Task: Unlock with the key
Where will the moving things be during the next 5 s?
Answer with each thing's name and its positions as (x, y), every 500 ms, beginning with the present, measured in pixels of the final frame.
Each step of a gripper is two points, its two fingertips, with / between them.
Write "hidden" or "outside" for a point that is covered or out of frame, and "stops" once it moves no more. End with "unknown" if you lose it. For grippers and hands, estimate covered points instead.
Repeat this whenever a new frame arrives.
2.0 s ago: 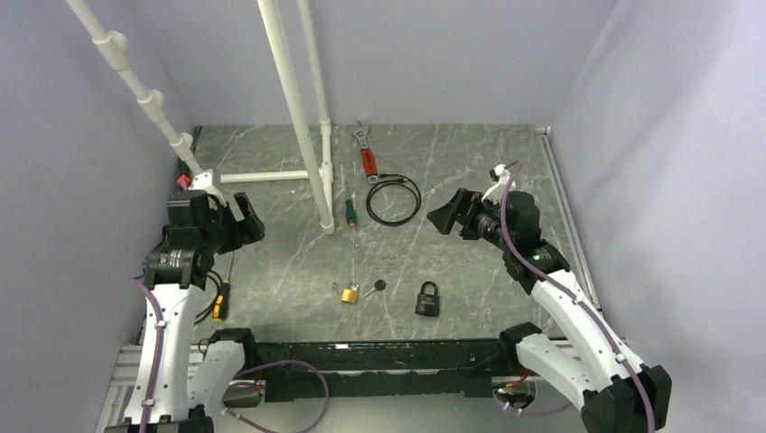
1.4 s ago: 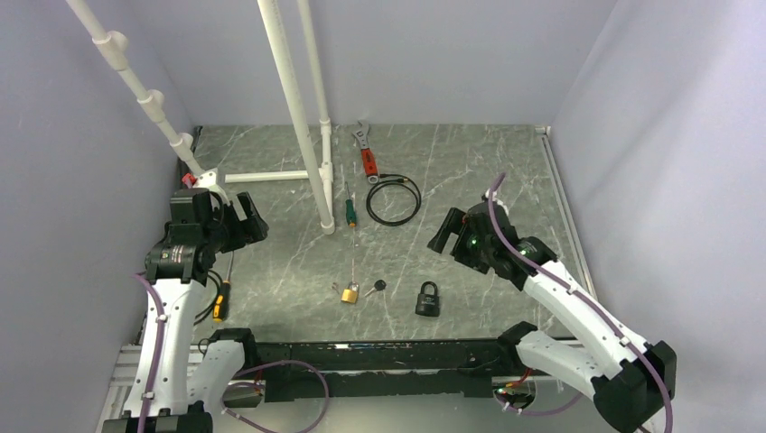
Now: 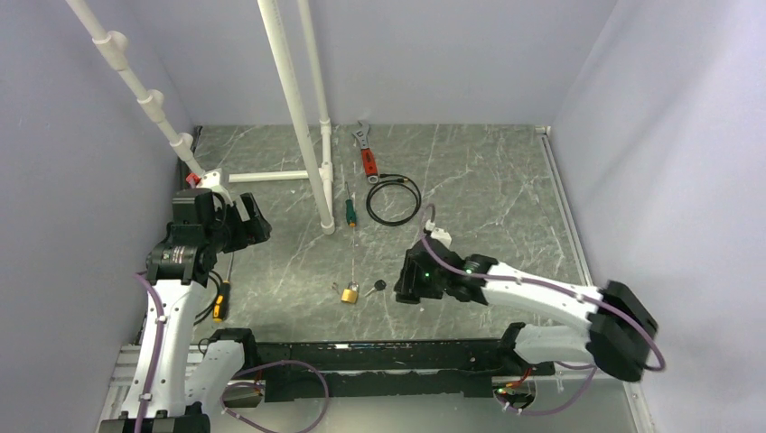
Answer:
black padlock: (408, 288) (376, 261) (381, 259) (386, 257) (390, 251) (391, 247) (388, 245) (361, 243) (314, 285) (321, 289) (314, 292)
robot's left gripper: (237, 236)/(269, 227) (253, 229)/(284, 225) (291, 235)/(314, 234) (337, 244)/(364, 251) (367, 251)/(388, 260) (371, 250)/(392, 257) (380, 251)/(391, 255) (362, 250)/(370, 251) (306, 269)/(316, 267) (298, 281)/(307, 278) (295, 284)/(308, 279)
robot's right gripper: (399, 287)/(416, 290) (367, 262)/(379, 265) (376, 257)/(388, 263) (376, 253)/(388, 261) (380, 246)/(391, 255) (380, 242)/(390, 252) (376, 241)/(385, 251) (373, 239)/(389, 253) (388, 241)/(411, 252) (389, 259)/(413, 264) (386, 263)/(412, 266)

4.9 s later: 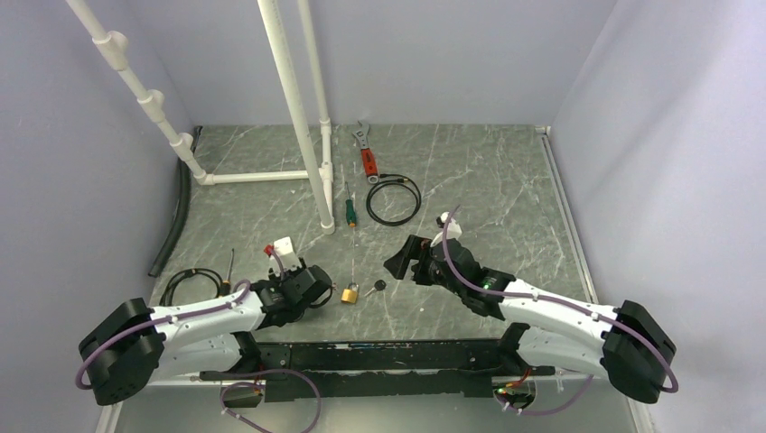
black padlock: (315, 292) (310, 292) (303, 286) (300, 280) stops
black-headed key: (376, 287) (376, 287) (376, 287) (376, 287) (376, 287) (376, 287) (379, 288) (382, 269) (382, 267) (380, 266) (373, 263)
robot's left gripper: (295, 283)/(307, 279) (291, 282)/(316, 273) (290, 275)/(322, 266) (279, 260)/(314, 254) (266, 268)/(301, 263) (268, 269)/(302, 265) (292, 267)/(322, 269) (335, 266)/(358, 272) (364, 265)/(379, 270) (376, 265)/(376, 265) (372, 265)/(372, 265)
robot's right gripper: (386, 262)/(412, 266) (384, 268)/(410, 271) (372, 271)/(398, 274) (372, 285)/(394, 286) (373, 284)/(390, 284) (375, 283)/(385, 284) (383, 282)/(392, 282) (385, 263)/(395, 265) (382, 259)/(391, 262) (380, 260)/(389, 263) (369, 253)/(400, 260)

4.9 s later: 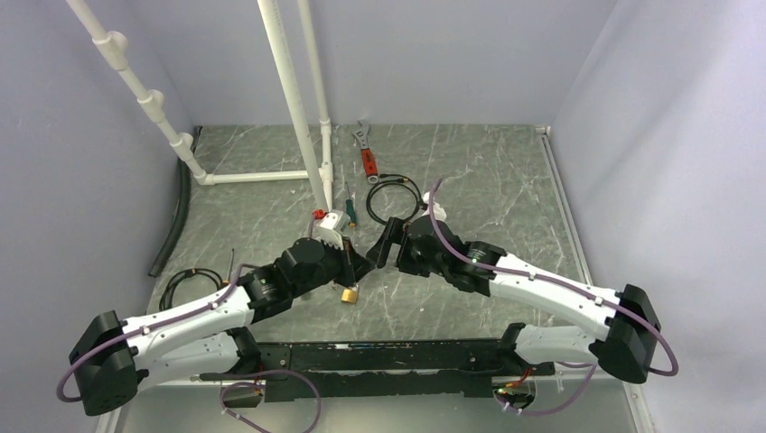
black-headed key: (373, 263) (366, 260) (373, 281) (376, 285) (377, 283) (378, 280) (377, 281) (383, 272) (392, 263) stops
robot's left gripper: (373, 264)/(373, 264) (361, 261)/(361, 261) (365, 280)/(365, 280) (370, 284)/(370, 284) (371, 281)/(371, 281) (372, 278)/(372, 278) (370, 278)/(370, 278) (334, 260)/(362, 272) (276, 268)/(313, 259) (281, 280)/(310, 270) (293, 279)/(304, 275)
robot's right gripper: (369, 254)/(399, 262) (393, 256)/(411, 241) (388, 293)/(382, 273) (385, 292)/(381, 279) (380, 289)/(378, 276) (379, 283)/(378, 277) (376, 280)/(376, 279) (384, 266)/(384, 265) (398, 263)/(399, 262) stops

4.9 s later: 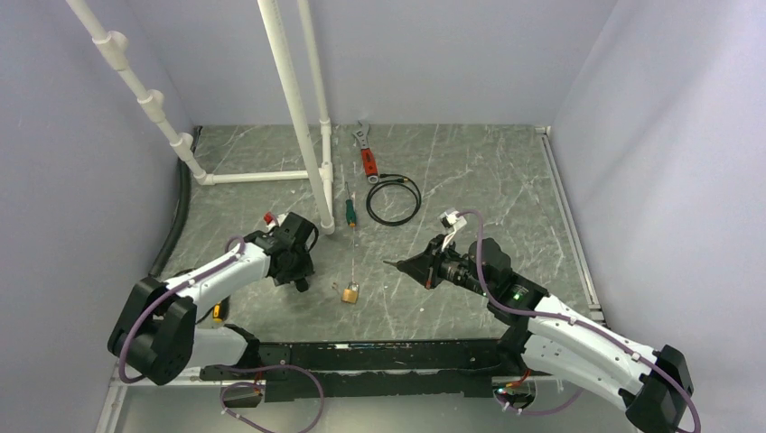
black padlock: (299, 278) (300, 274) (307, 272) (321, 276) (321, 274) (318, 272) stops
black-headed key: (394, 264) (380, 278) (365, 283) (352, 282) (343, 286) hidden hidden hidden hidden hidden hidden
robot's left gripper: (290, 279)/(306, 274) (296, 280)/(304, 278) (307, 275)/(315, 271) (322, 278)/(329, 274) (325, 276)/(332, 272) (323, 275)/(330, 270) (319, 277)/(326, 272) stops
robot's right gripper: (399, 264)/(400, 264) (385, 284)/(386, 284) (367, 282)/(368, 282) (354, 282)/(355, 281) (342, 287)/(342, 286) (332, 287)/(332, 287) (331, 285)/(332, 284) (329, 283)/(330, 282) stops

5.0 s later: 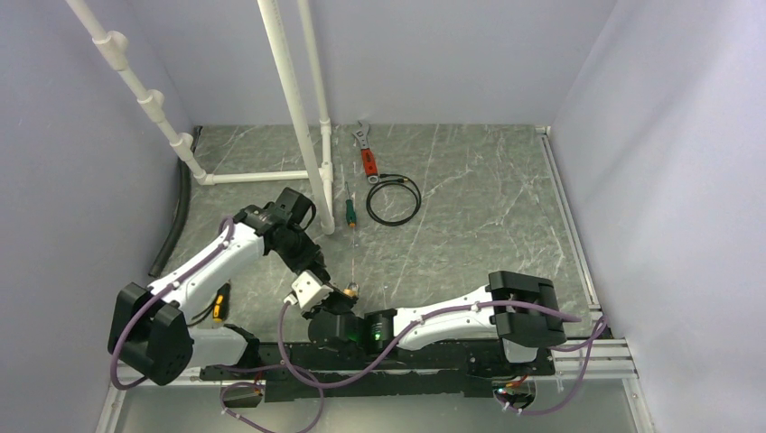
black padlock: (316, 270) (317, 270) (318, 271) (317, 271) (320, 269) (322, 269) (324, 268) (322, 263) (317, 260) (318, 256) (323, 254)
robot's left gripper: (317, 272)/(323, 267) (317, 271)/(324, 266) (319, 273)/(325, 267) (317, 273)/(323, 267) (320, 274)/(326, 268) (323, 269)/(329, 263) (324, 266)/(330, 261) (325, 265)/(331, 259) (326, 266)/(331, 260) (326, 262)/(332, 256) (326, 256)/(331, 250)
robot's right gripper: (324, 282)/(324, 281) (323, 281)/(324, 280) (322, 279)/(323, 278) (321, 279)/(322, 279) (319, 291)/(329, 281) (334, 297)/(356, 276) (338, 294)/(353, 280) (330, 282)/(340, 274) (326, 278)/(331, 274) (331, 271)/(332, 270) (332, 264)/(333, 264)

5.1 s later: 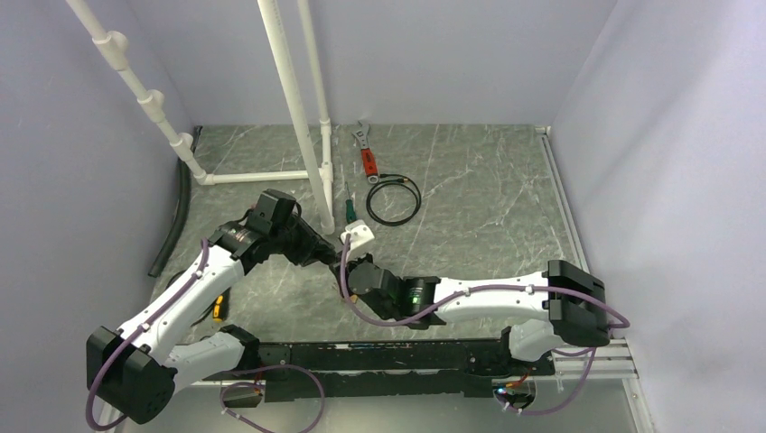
black padlock: (326, 254) (329, 251) (326, 249) (322, 248) (321, 240) (319, 238) (318, 238) (318, 238) (317, 247) (318, 262) (320, 271)
black-headed key: hidden hidden hidden (330, 269) (329, 263) (328, 266) (327, 270) (326, 269) (327, 275) (331, 284) (335, 291)
robot's left gripper: (327, 254)/(332, 248) (330, 250)/(335, 243) (331, 249)/(335, 242) (325, 252)/(330, 247) (324, 243)/(328, 240) (324, 243)/(327, 241) (324, 245)/(327, 243) (325, 243)/(327, 241) (319, 245)/(329, 241) (314, 242)/(325, 238) (318, 248)/(321, 246)
robot's right gripper: (333, 263)/(333, 262) (337, 260)/(338, 260) (336, 262)/(340, 260) (340, 260)/(357, 255) (331, 269)/(338, 260) (322, 266)/(326, 260) (318, 259)/(321, 254) (318, 256)/(319, 254) (318, 262)/(321, 259) (320, 272)/(323, 269) (325, 284)/(330, 278)

